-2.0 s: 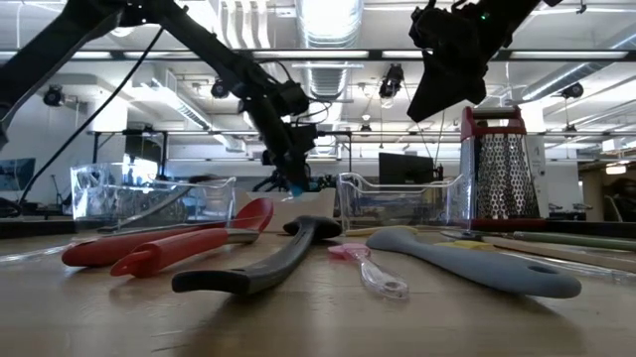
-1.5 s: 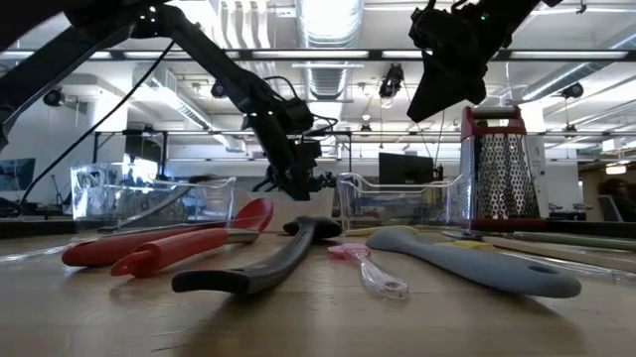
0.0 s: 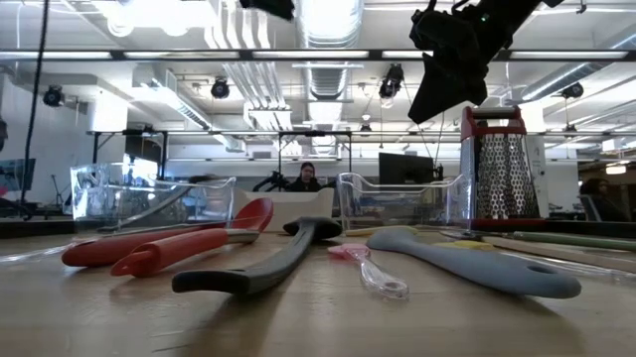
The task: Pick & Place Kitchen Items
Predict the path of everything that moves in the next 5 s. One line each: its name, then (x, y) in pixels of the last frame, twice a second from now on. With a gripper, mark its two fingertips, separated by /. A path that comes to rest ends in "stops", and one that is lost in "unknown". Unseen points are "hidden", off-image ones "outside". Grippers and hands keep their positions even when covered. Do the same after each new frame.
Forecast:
green-handled knife: (549, 238) (549, 238) (549, 238) (549, 238) (549, 238) (549, 238) (549, 238) (550, 238) (550, 238) (549, 238) (536, 217)
robot's left gripper: (289, 18)/(290, 9) (241, 23)/(241, 14) (234, 79)/(234, 71) stops
robot's right gripper: (411, 119)/(415, 123) (485, 148)/(488, 150) (516, 157)/(519, 159) (527, 214)/(530, 215) (521, 223)/(524, 225) (523, 230)/(525, 231) (524, 235)/(526, 236) (535, 247)/(536, 246) (535, 250)/(535, 250) (532, 261)/(533, 259) (529, 257)/(529, 256)

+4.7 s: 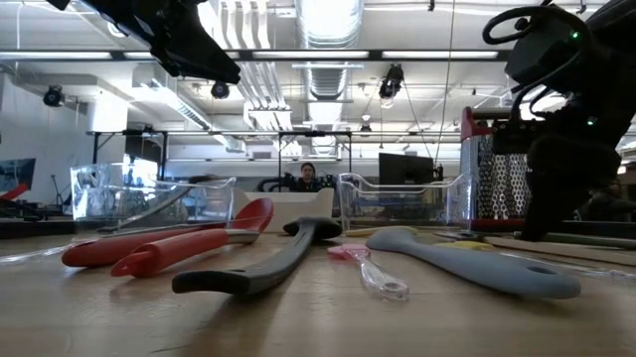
green-handled knife: (549, 238) (528, 204) (507, 170) (440, 118) (418, 130) (418, 167) (416, 202) (412, 218) (410, 221) stops
robot's right gripper: (531, 260)/(531, 258) (521, 241)/(521, 241) (480, 178)/(480, 178) (424, 121)/(425, 122) (408, 132)/(409, 132) (415, 175)/(416, 175) (413, 197)/(413, 197) (414, 224)/(414, 223) (412, 226)/(414, 226) (405, 218)/(408, 217) (404, 176)/(406, 177)

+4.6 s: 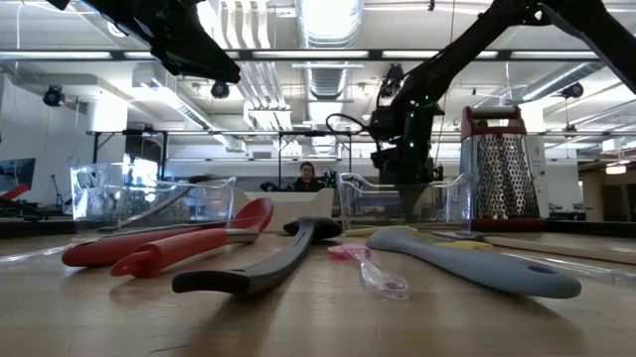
black serving spoon: (278, 260) (278, 260) (278, 260) (278, 260) (278, 260) (278, 260) (278, 260) (277, 261) (260, 234) (243, 208) (227, 175)
robot's left gripper: (238, 78)/(238, 70) (238, 78)/(238, 71) (236, 87)/(241, 73) (263, 138)/(277, 121) (290, 176)/(309, 162) (287, 218)/(306, 209) (285, 223)/(315, 210) (297, 250)/(327, 239) (319, 241)/(323, 240) (342, 214)/(345, 212) (348, 105)/(351, 103)
robot's right gripper: (404, 212)/(407, 212) (404, 165)/(406, 166) (419, 102)/(420, 105) (453, 81)/(453, 84) (465, 92)/(465, 95) (475, 108)/(474, 110) (486, 123)/(485, 125) (480, 118)/(479, 119) stops

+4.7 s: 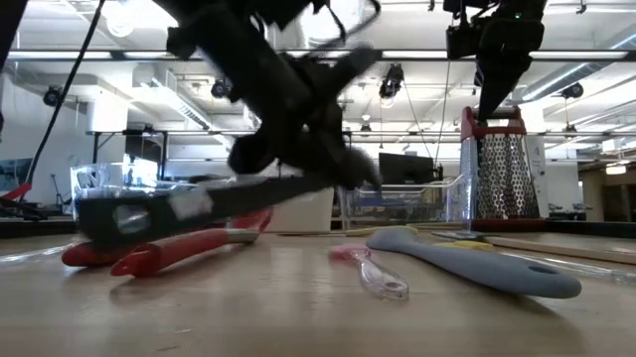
black serving spoon: (237, 197) (221, 161) (205, 124) (190, 87) (189, 121) (178, 160) (173, 177) (172, 187) (171, 197) (173, 200) (175, 202)
robot's left gripper: (351, 176)/(354, 174) (333, 68)/(335, 66) (263, 49)/(265, 48) (228, 77)/(230, 77) (218, 113)/(219, 113) (205, 147)/(206, 147) (202, 165)/(204, 165) (198, 178)/(200, 178) (193, 180)/(203, 181) (196, 150)/(207, 151) (188, 129)/(197, 126)
robot's right gripper: (482, 120)/(481, 121) (482, 120)/(482, 121) (478, 119)/(479, 121) (471, 117)/(471, 119) (466, 116)/(467, 117) (461, 114)/(462, 116) (460, 116)/(461, 117) stops

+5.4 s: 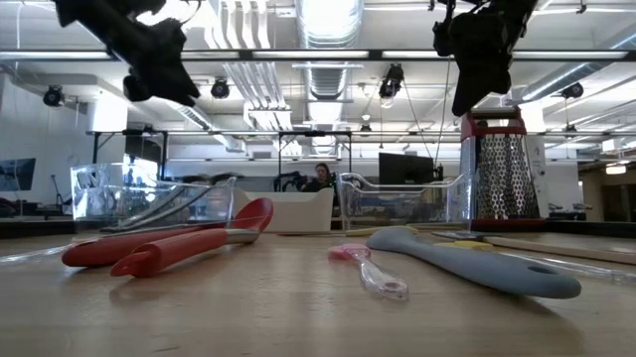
orange spatula with clear handle: (52, 250) (52, 250) (52, 250) (52, 250) (52, 250) (52, 250) (45, 243) (40, 236) (67, 192) (163, 165) (230, 143)
robot's left gripper: (194, 103)/(198, 94) (159, 97)/(164, 87) (98, 144)/(105, 137) (86, 192)/(105, 190) (81, 222)/(105, 227) (69, 252)/(94, 257) (53, 263)/(71, 267) (62, 257)/(64, 257) (122, 182)/(124, 182) (219, 134)/(220, 133) (265, 106)/(266, 106)
robot's right gripper: (455, 114)/(456, 116) (455, 114)/(456, 116) (454, 114)/(455, 115) (451, 112)/(451, 114) (452, 113)/(452, 115) (460, 126)/(460, 127) (463, 135)/(464, 136) (463, 134)/(463, 136) (463, 134)/(463, 135) (464, 135)/(465, 136) (455, 131)/(455, 132)

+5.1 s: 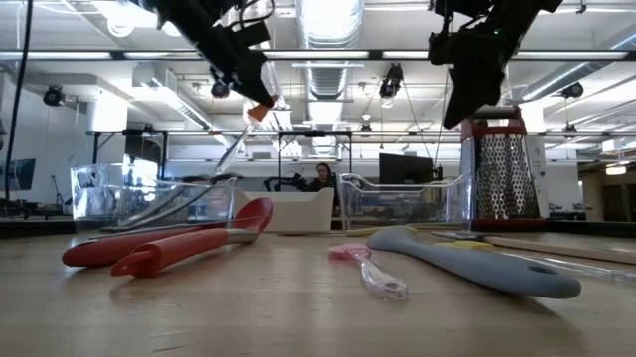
orange spatula with clear handle: (241, 139) (267, 156) (275, 171) (275, 189) (277, 203) hidden hidden hidden hidden hidden hidden
robot's left gripper: (270, 105)/(271, 105) (294, 127)/(295, 127) (302, 145)/(303, 145) (300, 160)/(301, 160) (303, 184)/(304, 184) (308, 209)/(309, 210) (308, 215)/(309, 216) (306, 210)/(311, 214) (310, 163)/(315, 164) (297, 100)/(302, 97) (266, 39)/(268, 28)
robot's right gripper: (445, 128)/(446, 129) (423, 115)/(424, 117) (422, 116)/(424, 117) (422, 116)/(424, 117) (422, 116)/(424, 117) (422, 116)/(424, 117) (423, 116)/(424, 117) (423, 116)/(424, 117) (423, 116)/(424, 117) (423, 118)/(424, 120) (413, 159)/(415, 159)

